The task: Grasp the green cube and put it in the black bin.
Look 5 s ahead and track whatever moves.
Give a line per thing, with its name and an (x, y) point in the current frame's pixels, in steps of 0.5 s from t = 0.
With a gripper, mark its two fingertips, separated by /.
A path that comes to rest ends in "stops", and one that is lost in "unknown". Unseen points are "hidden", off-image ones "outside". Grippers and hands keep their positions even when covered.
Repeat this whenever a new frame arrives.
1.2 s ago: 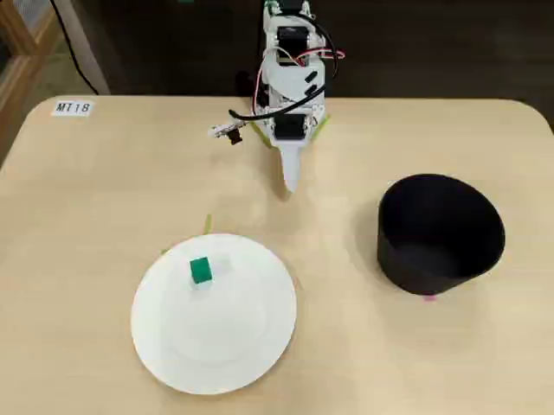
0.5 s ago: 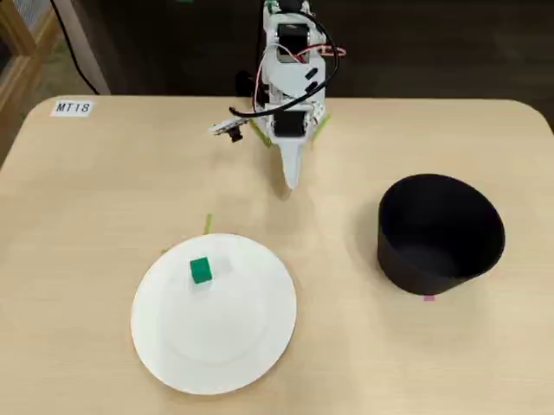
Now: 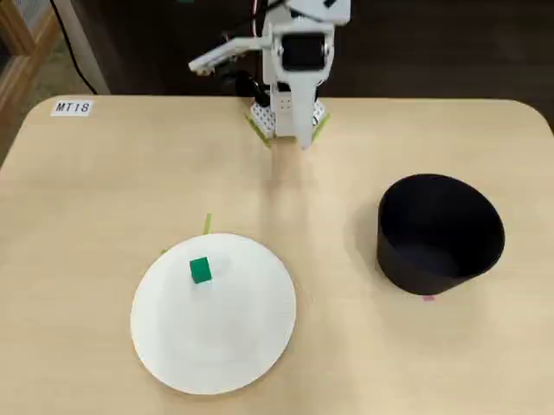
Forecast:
green cube: (201, 270) (201, 270) (201, 270) (201, 270) (201, 270) (201, 270) (200, 270) (190, 264) (312, 215) (435, 173) (435, 202)
white robot gripper: (305, 148)/(304, 144) (248, 199)/(250, 193) (211, 242)/(215, 232) (203, 275)/(209, 254) (199, 280)/(207, 257) (196, 285)/(205, 260) (196, 281)/(204, 262) (184, 278)/(193, 257) (310, 229)/(311, 209) (431, 181)/(425, 164) (392, 181)/(388, 169)

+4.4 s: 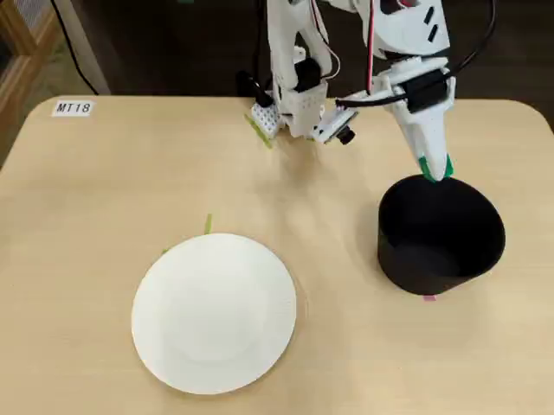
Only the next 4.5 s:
green cube: (435, 167) (435, 196) (435, 226) (435, 244) stops
white robot gripper: (439, 181)/(432, 163) (400, 181)/(395, 168) (361, 182)/(358, 173) (330, 184)/(328, 178) (310, 186)/(310, 181) (291, 189)/(291, 184) stops

